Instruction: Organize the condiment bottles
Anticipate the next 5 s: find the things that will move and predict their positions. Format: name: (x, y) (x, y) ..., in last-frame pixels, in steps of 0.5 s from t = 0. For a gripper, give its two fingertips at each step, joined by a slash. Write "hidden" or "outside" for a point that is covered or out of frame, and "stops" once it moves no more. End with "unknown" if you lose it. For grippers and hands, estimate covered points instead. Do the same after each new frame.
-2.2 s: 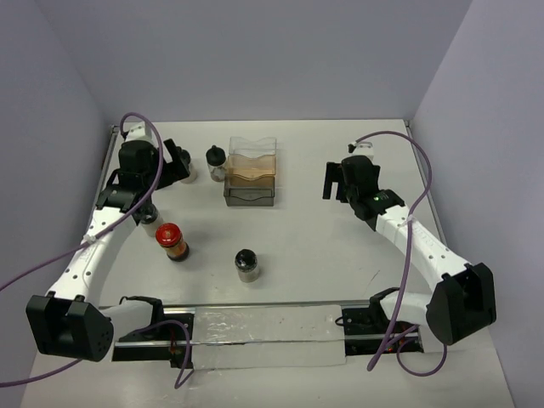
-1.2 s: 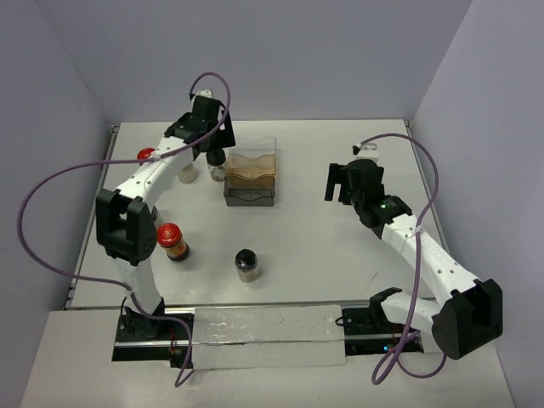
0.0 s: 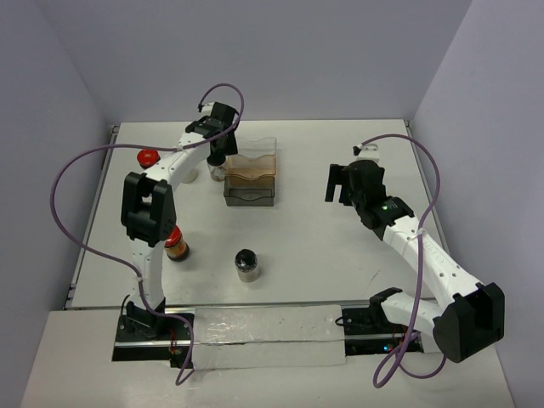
clear bottle with black spout cap: (217, 164) (217, 164) (217, 164) (217, 153) (228, 128) (254, 121) (264, 136) (265, 140) (265, 143) stops
robot's left gripper: (199, 157)/(225, 153) (202, 156)/(227, 152) (204, 158)/(225, 155) (203, 155)/(222, 152) (210, 117)/(231, 113) (239, 113)/(260, 111) (251, 128)/(270, 126) (252, 132)/(271, 131) (252, 138)/(271, 138) (251, 139)/(276, 138) (188, 116)/(218, 107)
robot's right gripper: (330, 188)/(360, 190) (329, 188)/(359, 190) (329, 189)/(359, 190) (329, 189)/(359, 191) (331, 187)/(362, 189) (343, 183)/(375, 187) (343, 185)/(375, 189) (341, 189)/(373, 192) stops

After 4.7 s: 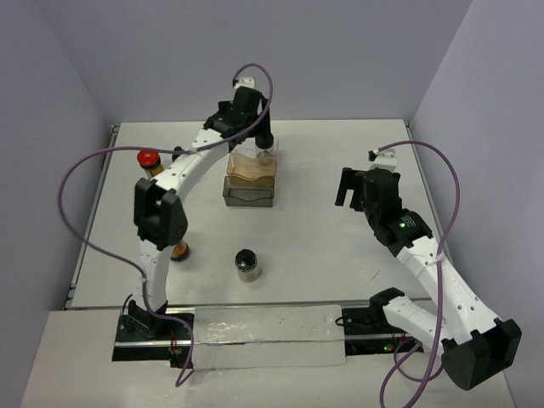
white-filled bottle with black spout cap: (184, 166) (184, 166) (184, 166) (184, 166) (186, 164) (198, 149) (221, 135) (235, 138) (241, 136) (240, 143) (240, 145)
robot's left gripper: (235, 128)/(263, 127) (158, 144)/(184, 133) (164, 158)/(188, 147) (170, 166)/(192, 157) (174, 163)/(189, 156) (180, 154)/(198, 149) (214, 115)/(233, 111) (224, 130)/(242, 127) (230, 133)/(247, 131) (230, 142)/(248, 139) (223, 130)/(249, 126)

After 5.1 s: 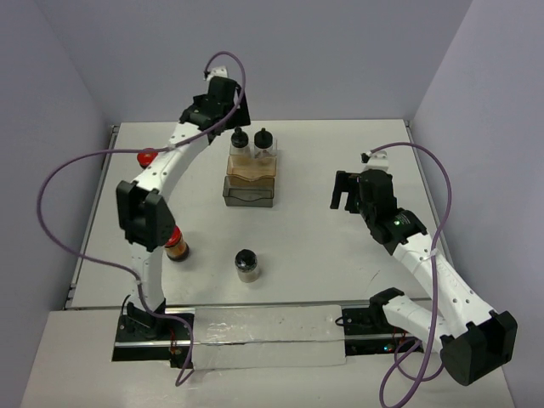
red-lidded jar with yellow label: (153, 167) (153, 167) (153, 167) (153, 167) (153, 167) (153, 168) (151, 170) (166, 169) (211, 164) (254, 159) (259, 157)
robot's left gripper: (214, 123)/(241, 118) (126, 154)/(152, 140) (130, 167)/(155, 152) (140, 174)/(163, 159) (142, 173)/(163, 160) (138, 173)/(158, 158) (139, 172)/(155, 159) (148, 164)/(169, 156) (223, 137)/(246, 136) (244, 151)/(266, 151) (247, 147)/(269, 147)

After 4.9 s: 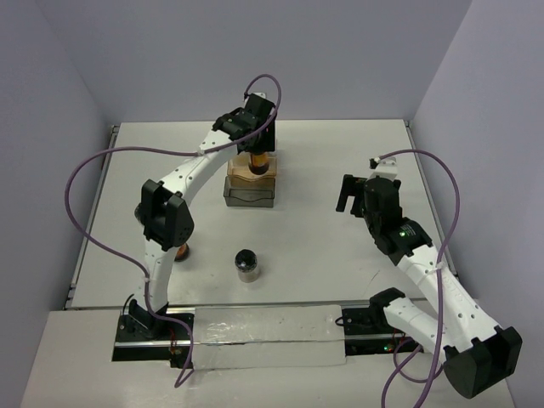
red-lidded jar with yellow label: (258, 156) (264, 169) (263, 178) stops
robot's left gripper: (247, 147)/(268, 147) (252, 161)/(275, 163) (251, 170)/(273, 172) (249, 176)/(271, 178) (248, 176)/(274, 178) (248, 157)/(277, 157) (156, 195)/(184, 179) (153, 241)/(178, 223) (159, 245)/(183, 226) (160, 248)/(182, 230) (160, 246)/(179, 230)
robot's right gripper: (342, 194)/(372, 197) (340, 195)/(370, 197) (339, 196)/(369, 198) (338, 197)/(369, 199) (337, 198)/(368, 200) (336, 197)/(367, 199) (333, 199)/(363, 200) stops

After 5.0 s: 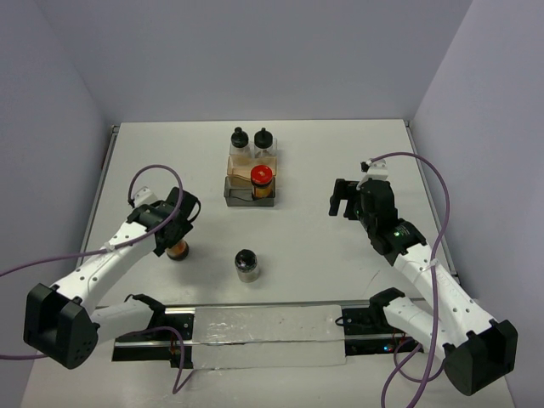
red-lidded jar with orange label: (173, 241) (182, 213) (223, 173) (234, 173) (236, 176) (237, 180) stops
robot's left gripper: (160, 246)/(179, 230) (162, 213)/(185, 203) (206, 168)/(230, 165) (222, 165)/(244, 164) (225, 171)/(246, 169) (225, 176)/(250, 175) (221, 162)/(250, 160) (125, 196)/(155, 179) (122, 220)/(147, 201) (136, 223)/(159, 204) (139, 223)/(158, 204)

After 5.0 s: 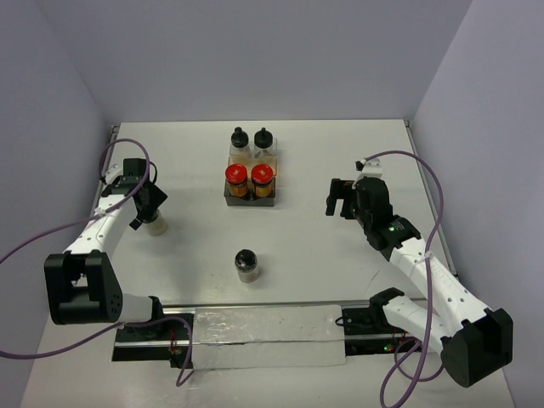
shaker with round black lid: (152, 218) (154, 216) (177, 139) (221, 141) (238, 154) (243, 160) (241, 162) stops
robot's left gripper: (139, 222)/(158, 204) (142, 216)/(157, 202) (167, 133)/(187, 124) (212, 137)/(231, 133) (226, 146)/(246, 144) (234, 151)/(253, 151) (231, 153)/(251, 154) (232, 161)/(250, 162) (225, 160)/(248, 161) (180, 133)/(209, 125) (127, 167)/(154, 152)
robot's right gripper: (328, 199)/(357, 200) (329, 199)/(359, 201) (335, 198)/(365, 200) (340, 192)/(370, 195) (337, 193)/(367, 196) (336, 193)/(367, 196) (336, 193)/(367, 195) (337, 193)/(367, 195) (333, 191)/(363, 192) (261, 223)/(288, 207) (237, 259)/(260, 237)

